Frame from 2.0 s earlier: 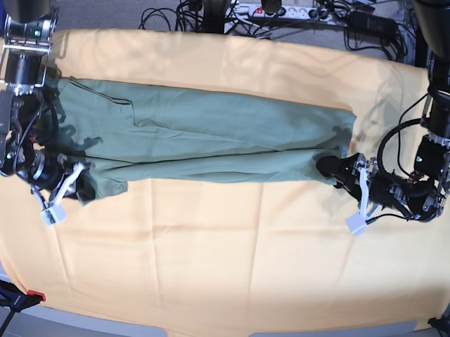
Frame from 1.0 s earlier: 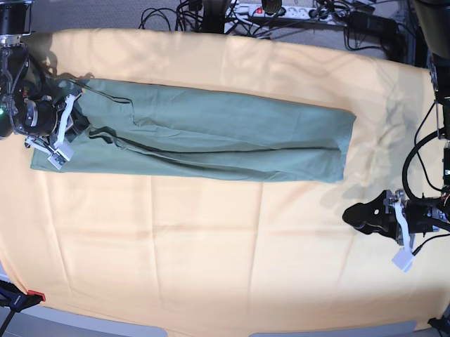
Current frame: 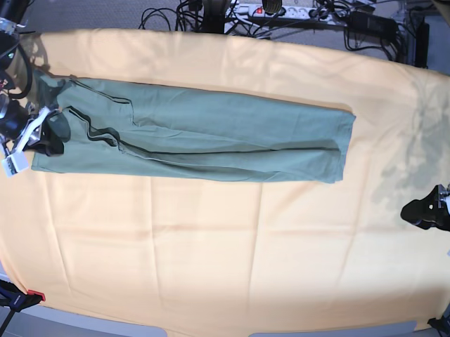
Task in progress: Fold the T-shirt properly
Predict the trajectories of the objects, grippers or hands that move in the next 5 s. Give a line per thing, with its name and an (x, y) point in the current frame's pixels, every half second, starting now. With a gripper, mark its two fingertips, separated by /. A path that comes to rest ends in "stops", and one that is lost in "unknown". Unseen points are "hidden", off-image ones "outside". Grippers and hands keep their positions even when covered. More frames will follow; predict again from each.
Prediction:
green T-shirt: (188, 133) (188, 133) (188, 133) (187, 133) (187, 134) (190, 136) (189, 137) (174, 138) (148, 133) (142, 132) (144, 132)
robot's left gripper: (415, 224)/(404, 217) (423, 192)/(413, 191) (359, 149)/(351, 149) (324, 146)/(317, 144) (308, 150)/(307, 149) (330, 167)/(329, 166) (329, 167)/(328, 166) (293, 180)/(292, 179) (221, 157)/(220, 156) (197, 163)/(191, 146) (199, 165)/(199, 165)
robot's right gripper: (61, 158)/(60, 159) (73, 138)/(72, 138) (73, 138)/(72, 138) (73, 138)/(72, 138) (73, 138)/(72, 138) (73, 138)/(72, 138) (73, 138)/(72, 138) (73, 138)/(72, 138) (73, 137)/(72, 137) (74, 137)/(72, 137) (76, 137)/(67, 139)

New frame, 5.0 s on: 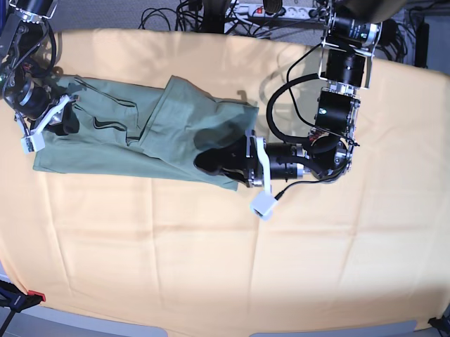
green T-shirt: (144, 132) (144, 132) (144, 132) (140, 131) (128, 127) (141, 130) (160, 131) (164, 132) (170, 133) (173, 132) (174, 131)
robot's left gripper: (199, 165)/(199, 165) (276, 205)/(276, 205) (326, 206)/(325, 206) (327, 207)/(327, 207) (327, 207)/(327, 206) (326, 203)/(326, 203) (326, 203)/(326, 203) (326, 203)/(326, 203) (326, 202)/(326, 202) (327, 197)/(327, 197) (325, 186)/(325, 186)
robot's right gripper: (76, 137)/(67, 139) (30, 157)/(12, 152) (52, 132)/(43, 125) (71, 119)/(70, 119) (43, 138)/(41, 138) (79, 149)/(77, 150) (155, 148)/(153, 149) (202, 145)/(201, 147) (230, 127)/(210, 158) (229, 131)/(209, 166) (186, 141)/(173, 161)

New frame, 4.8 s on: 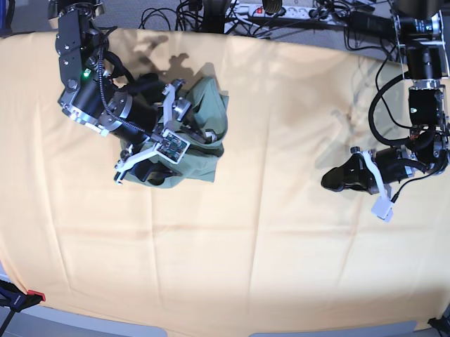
green T-shirt: (174, 132) (174, 131) (178, 133) (180, 135) (181, 134) (184, 131) stops
robot's left gripper: (325, 186)/(325, 186) (325, 187)/(325, 187) (325, 185)/(325, 185) (325, 185)/(324, 185) (323, 188)/(323, 187) (323, 188)/(323, 188) (309, 175)/(309, 175) (241, 111)/(241, 110) (205, 98)/(204, 67) (203, 94)/(203, 93) (204, 105)/(200, 79)
robot's right gripper: (205, 143)/(185, 173) (181, 151)/(179, 153) (224, 188)/(222, 190) (241, 199)/(215, 225) (241, 200)/(217, 234) (267, 155)/(251, 193) (179, 236)/(178, 237) (144, 226)/(143, 227) stops

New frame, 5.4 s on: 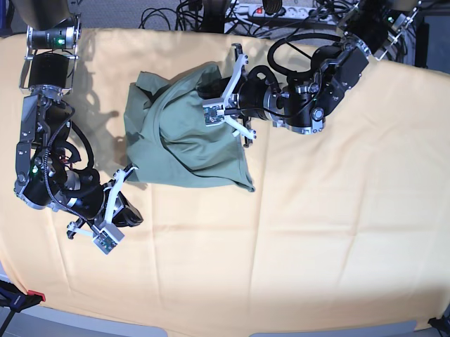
green T-shirt: (185, 131) (186, 133) (188, 135) (193, 133) (196, 130) (197, 129) (197, 129) (196, 130) (193, 132) (187, 137) (185, 139)
robot's left gripper: (202, 95)/(202, 94) (204, 97)/(204, 96) (241, 116)/(241, 115) (252, 106)/(252, 106) (269, 101)/(269, 100) (254, 120)/(253, 115) (234, 84)/(234, 83) (237, 82)/(237, 81) (245, 105)/(245, 104) (229, 155)/(229, 155) (226, 206)/(226, 206)
robot's right gripper: (143, 224)/(143, 225) (143, 224)/(143, 225) (144, 225)/(143, 226) (144, 225)/(143, 226) (144, 225)/(143, 226) (148, 220)/(139, 229) (144, 203)/(143, 204) (155, 191)/(154, 192) (155, 167)/(154, 167) (146, 153)/(146, 153) (145, 125)/(145, 125)

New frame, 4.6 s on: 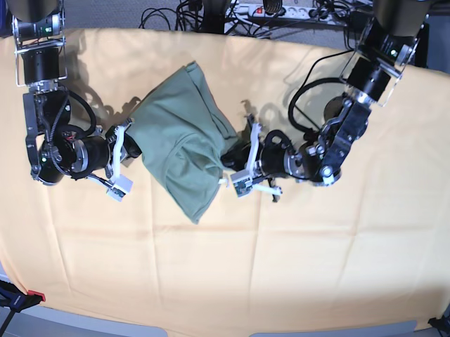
robot's left gripper: (225, 166)/(225, 165) (227, 210)/(227, 210) (247, 237)/(247, 237) (264, 231)/(264, 231) (269, 205)/(269, 205) (275, 197)/(275, 197) (276, 197)/(276, 196) (284, 144)/(284, 143) (346, 91)/(346, 91) outside outside
robot's right gripper: (149, 150)/(148, 150) (138, 125)/(137, 125) (115, 152)/(114, 152) (145, 114)/(145, 114) (150, 106)/(149, 107) (149, 106)/(149, 107) (91, 167)/(90, 167) (60, 132)/(59, 132) (45, 60)/(44, 61) outside outside

